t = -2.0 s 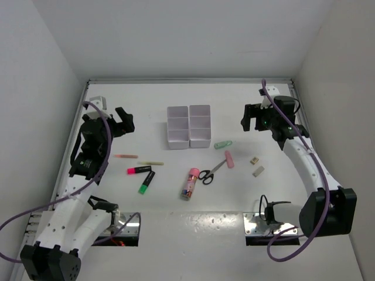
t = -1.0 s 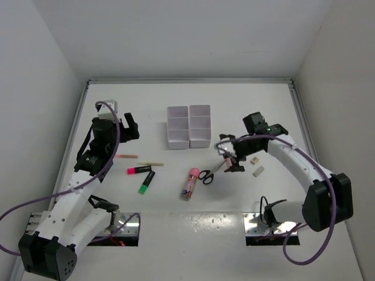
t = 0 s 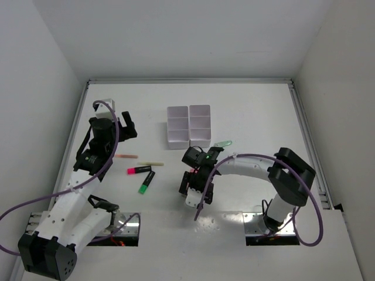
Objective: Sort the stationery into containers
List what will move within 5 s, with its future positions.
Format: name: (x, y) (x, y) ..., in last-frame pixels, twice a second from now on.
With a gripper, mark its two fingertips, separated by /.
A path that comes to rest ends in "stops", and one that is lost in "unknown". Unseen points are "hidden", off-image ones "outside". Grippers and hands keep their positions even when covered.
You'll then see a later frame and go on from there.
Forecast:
clear tube with pink cap: (190, 183) hidden hidden hidden (202, 100) (199, 100) (203, 98) (204, 103) (204, 105) (203, 110) (204, 110)
robot's right gripper: (200, 195)/(184, 189) (195, 194)/(183, 190) (184, 190)/(175, 183) (166, 127)/(170, 115) (193, 97)/(201, 90) (193, 98)/(197, 91) (198, 98)/(202, 90) (199, 102)/(203, 95) (199, 105)/(203, 98) (199, 108)/(204, 98) (202, 97)/(204, 93)

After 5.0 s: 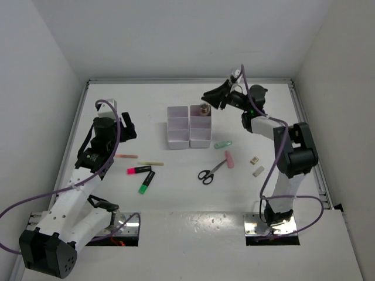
black-handled scissors: (211, 173) (211, 173) (211, 173) (211, 173) (211, 173) (211, 173) (211, 173) (211, 174) (211, 174) (199, 158) (182, 133)
robot's left gripper: (116, 127)/(133, 124) (137, 145)/(141, 142) (155, 146)/(170, 144) (138, 135)/(156, 135) (134, 134)/(153, 134) (136, 134)/(155, 135) (137, 135)/(156, 136) (137, 135)/(156, 135) (137, 135)/(156, 135) (130, 133)/(149, 132) (124, 132)/(143, 129)
robot's right gripper: (202, 97)/(204, 93) (213, 104)/(213, 103) (229, 165)/(228, 159) (214, 178)/(212, 176) (205, 179)/(202, 177) (203, 173)/(201, 171) (200, 173)/(197, 171) (201, 177)/(198, 175) (199, 176)/(198, 176) (182, 156)/(181, 155) (162, 109)/(162, 108)

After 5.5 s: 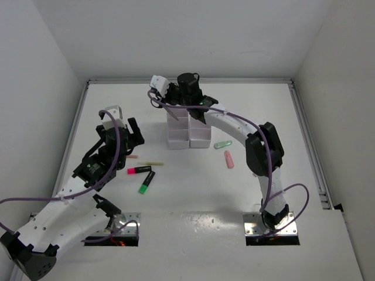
black-handled scissors: (165, 107) (170, 98) (173, 107) (176, 111) stops
slim orange pen: (125, 156) (125, 156) (125, 156) (125, 156) (125, 156) (125, 156) (125, 156) (125, 156) (125, 156) (130, 146) (142, 124)
robot's left gripper: (119, 132)/(138, 128) (119, 132)/(138, 128) (119, 132)/(138, 128) (119, 132)/(138, 128) (132, 133)/(135, 132) (121, 151)/(131, 139) (123, 154)/(128, 142) (122, 159)/(128, 147) (124, 161)/(128, 152) (127, 155)/(127, 154) (150, 119)/(151, 119)
robot's right gripper: (161, 92)/(161, 91) (166, 82)/(167, 81) (174, 92)/(174, 91) (178, 99)/(180, 96) (179, 100)/(185, 89) (190, 105)/(191, 104) (196, 130)/(203, 118) (197, 128)/(204, 117) (198, 126)/(206, 115) (200, 125)/(207, 114) (204, 121)/(206, 119)

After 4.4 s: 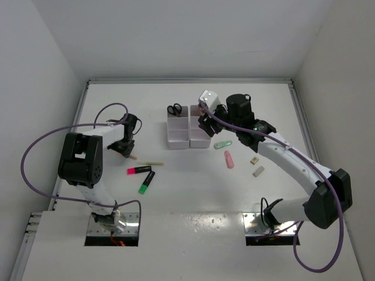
slim orange pen: (125, 155) (141, 127) hidden hidden hidden hidden hidden hidden hidden (176, 126) (176, 126)
robot's left gripper: (126, 156)/(127, 155) (140, 126)/(141, 125) (172, 112)/(173, 111) (174, 124)/(175, 123) (172, 123)/(173, 121) (175, 121)/(176, 120) (175, 122)/(175, 121) (175, 123)/(177, 119) (179, 122)/(180, 121) (139, 150)/(147, 135) (153, 162)/(158, 151)
robot's right gripper: (199, 125)/(207, 114) (202, 123)/(207, 116) (208, 121)/(208, 120) (213, 115)/(214, 114) (216, 115)/(217, 114) (218, 114)/(219, 113) (219, 113)/(220, 113) (220, 113)/(221, 112) (220, 113)/(222, 111) (220, 117)/(222, 116) (219, 120)/(221, 118)

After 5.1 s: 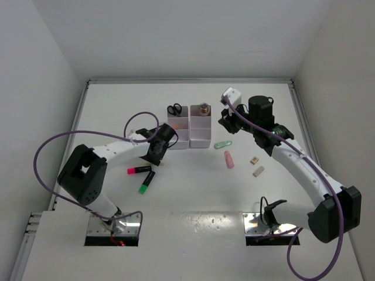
slim yellow pen: (151, 163) (151, 163) (150, 163) (150, 163) (149, 162) (155, 147) hidden hidden hidden hidden hidden
robot's left gripper: (158, 160)/(163, 150) (157, 165)/(161, 157) (152, 164)/(156, 156) (149, 165)/(152, 159) (147, 162)/(147, 161) (156, 138)/(157, 137) (180, 112)/(181, 111) (174, 116)/(175, 115) (169, 115)/(170, 114) (170, 118)/(171, 117) (171, 121)/(172, 120)

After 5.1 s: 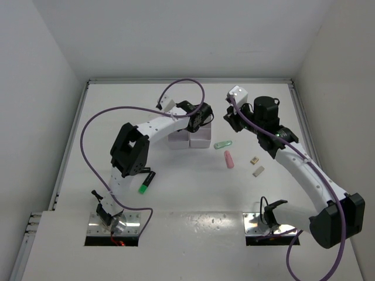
robot's left gripper: (171, 121)/(172, 120) (170, 125)/(175, 118) (160, 125)/(177, 118) (142, 132)/(163, 135) (136, 133)/(157, 138) stops
robot's right gripper: (224, 116)/(226, 115) (225, 116)/(227, 114) (234, 121)/(234, 120) (233, 160)/(228, 142) (223, 144)/(221, 138) (223, 149)/(220, 140) (222, 149)/(219, 142) (226, 154)/(225, 151) (208, 131)/(208, 126) (195, 120)/(196, 115) (196, 121)/(197, 116)

